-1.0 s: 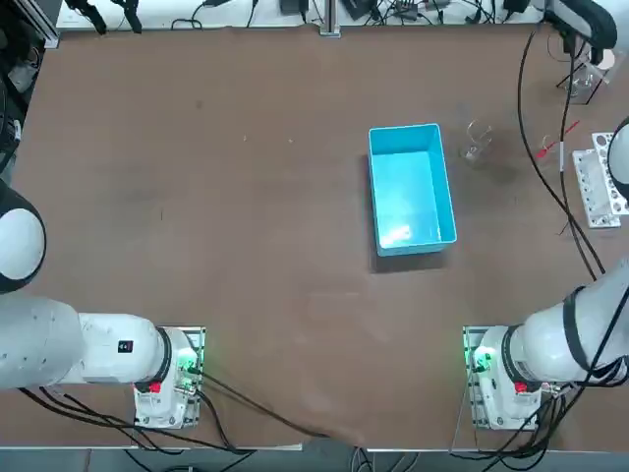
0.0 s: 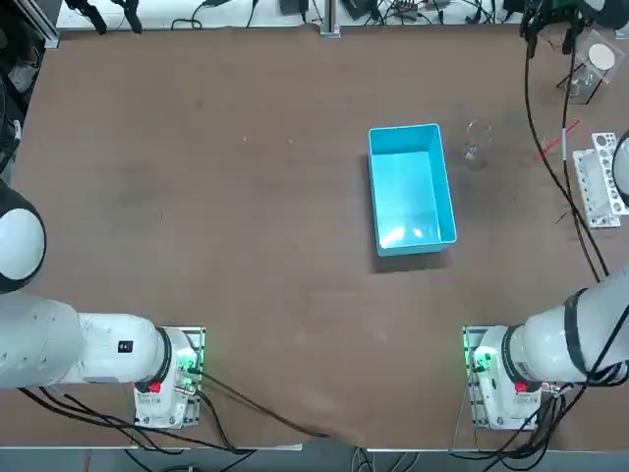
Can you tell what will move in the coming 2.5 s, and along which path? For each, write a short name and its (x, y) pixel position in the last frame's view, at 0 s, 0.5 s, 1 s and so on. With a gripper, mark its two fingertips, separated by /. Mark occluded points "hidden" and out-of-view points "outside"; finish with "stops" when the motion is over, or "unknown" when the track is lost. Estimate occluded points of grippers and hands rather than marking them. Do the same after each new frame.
right gripper: (531, 56)/(567, 52) (536, 33)/(574, 31) (541, 25)/(579, 23) (541, 30)/(580, 27) stops

